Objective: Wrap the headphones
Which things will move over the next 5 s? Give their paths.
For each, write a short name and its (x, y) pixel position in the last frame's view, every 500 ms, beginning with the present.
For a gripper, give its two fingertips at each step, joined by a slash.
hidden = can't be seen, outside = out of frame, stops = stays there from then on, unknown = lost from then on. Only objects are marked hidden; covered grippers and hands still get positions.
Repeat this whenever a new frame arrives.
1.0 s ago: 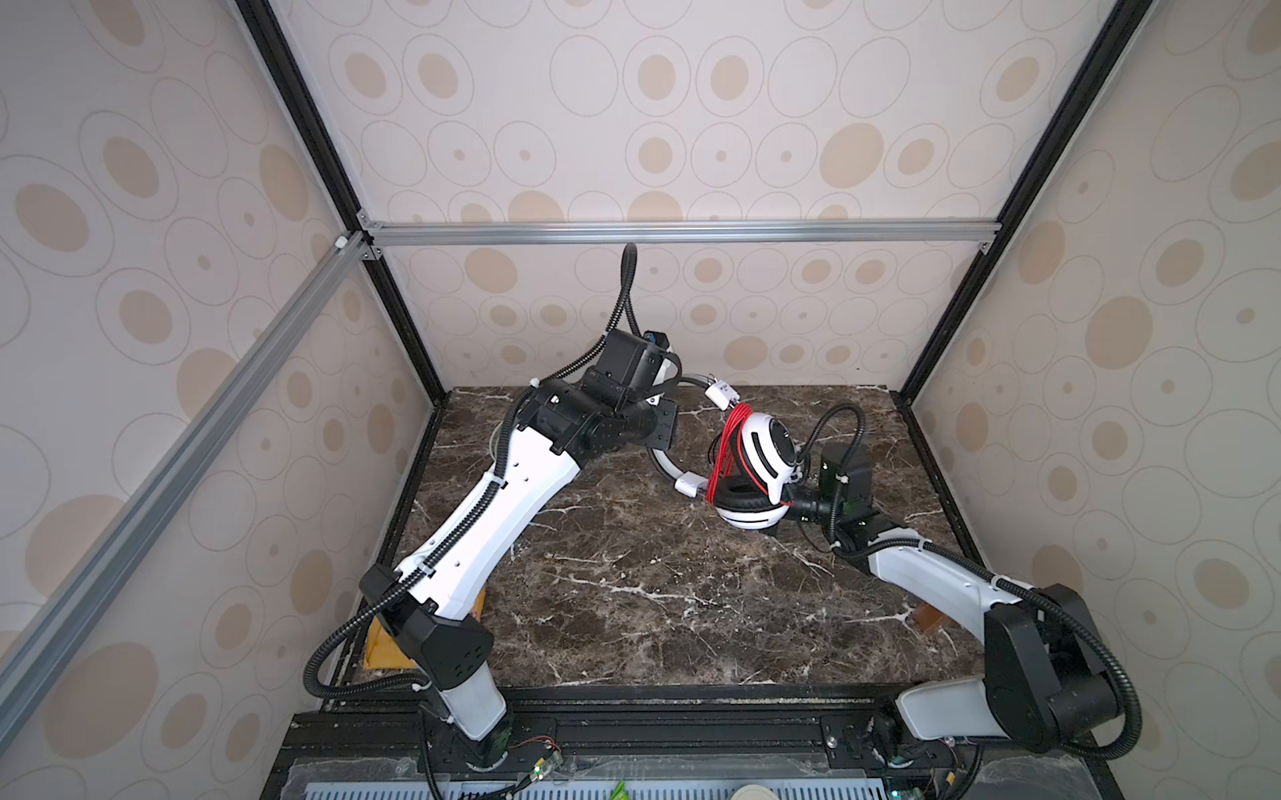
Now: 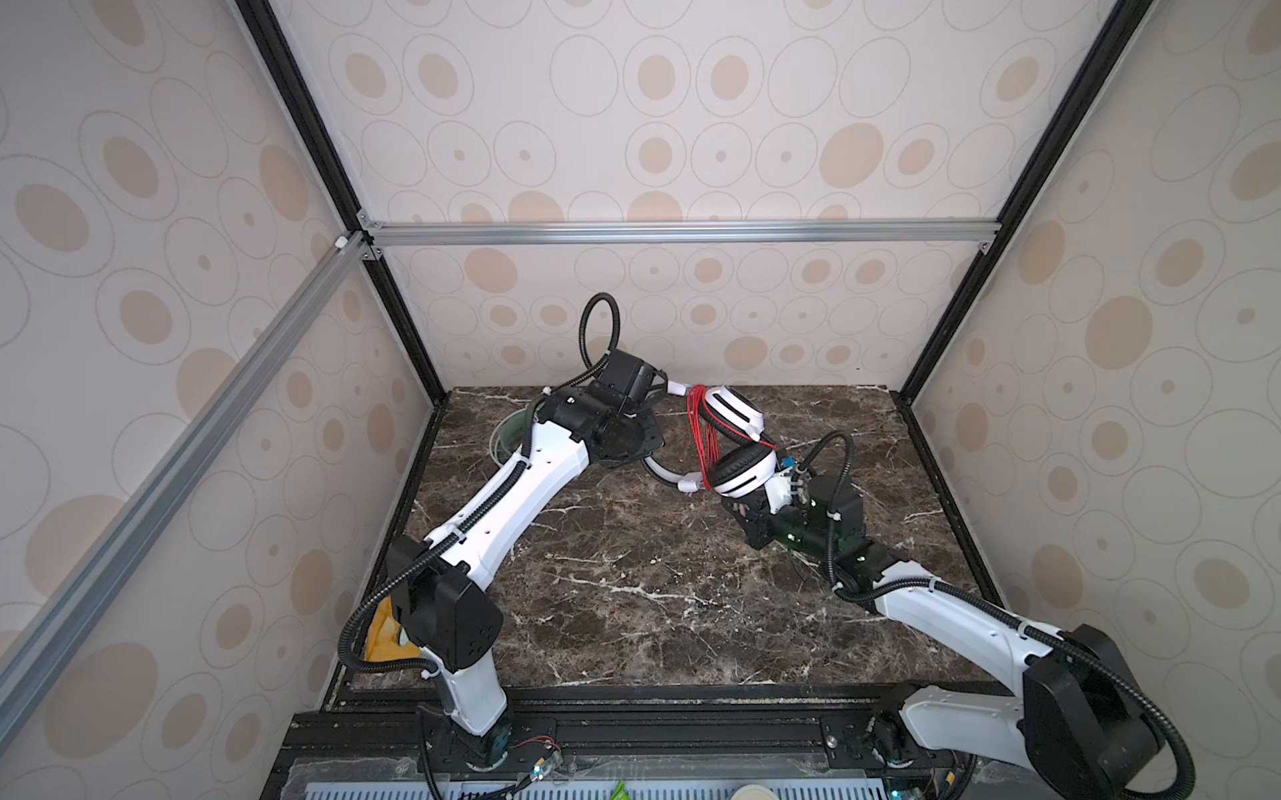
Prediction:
white and black headphones with red cable: (715, 440) (712, 421) (709, 409) (704, 422) (698, 453) (696, 472) stops
robot's left gripper: (642, 444)/(645, 443) (643, 433)/(647, 431) (642, 434)/(645, 432) (632, 441)/(635, 439) (620, 465)/(623, 464) (624, 496)/(627, 495) (640, 479)/(646, 477) (631, 472)/(666, 463) (598, 427)/(647, 412) (529, 474)/(583, 456) (492, 516)/(548, 503)
robot's right gripper: (723, 501)/(724, 500) (741, 479)/(743, 479) (732, 481)/(734, 481) (717, 501)/(719, 499) (716, 511)/(717, 510) (703, 522)/(704, 520) (720, 502)/(721, 500) (721, 496)/(724, 493) (727, 514)/(742, 502) (791, 483)/(844, 475) (822, 496)/(876, 501)

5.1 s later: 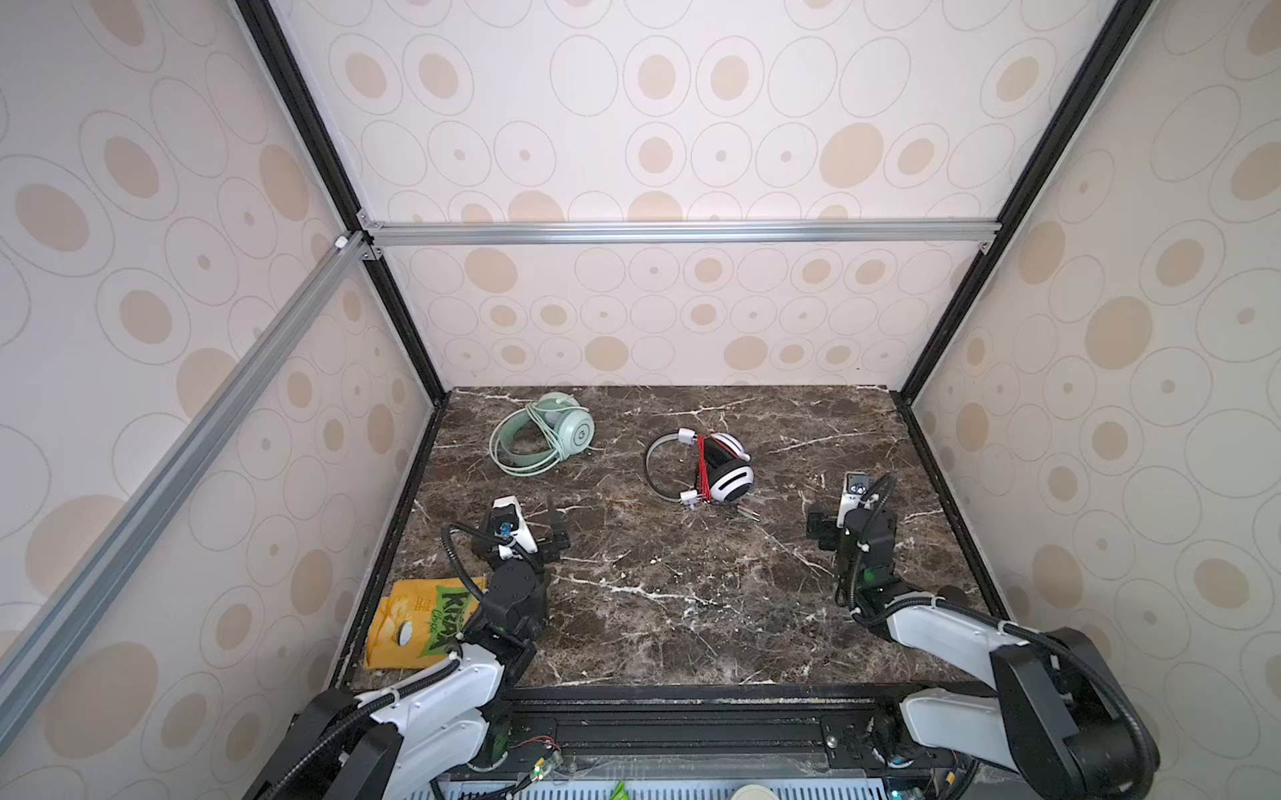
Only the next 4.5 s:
robot's left gripper: (491, 511)/(547, 498) (484, 519)/(541, 511) (476, 525)/(532, 518) (451, 533)/(506, 515) (435, 544)/(488, 518) (461, 526)/(515, 513) (469, 502)/(521, 493) (482, 495)/(535, 493) stops

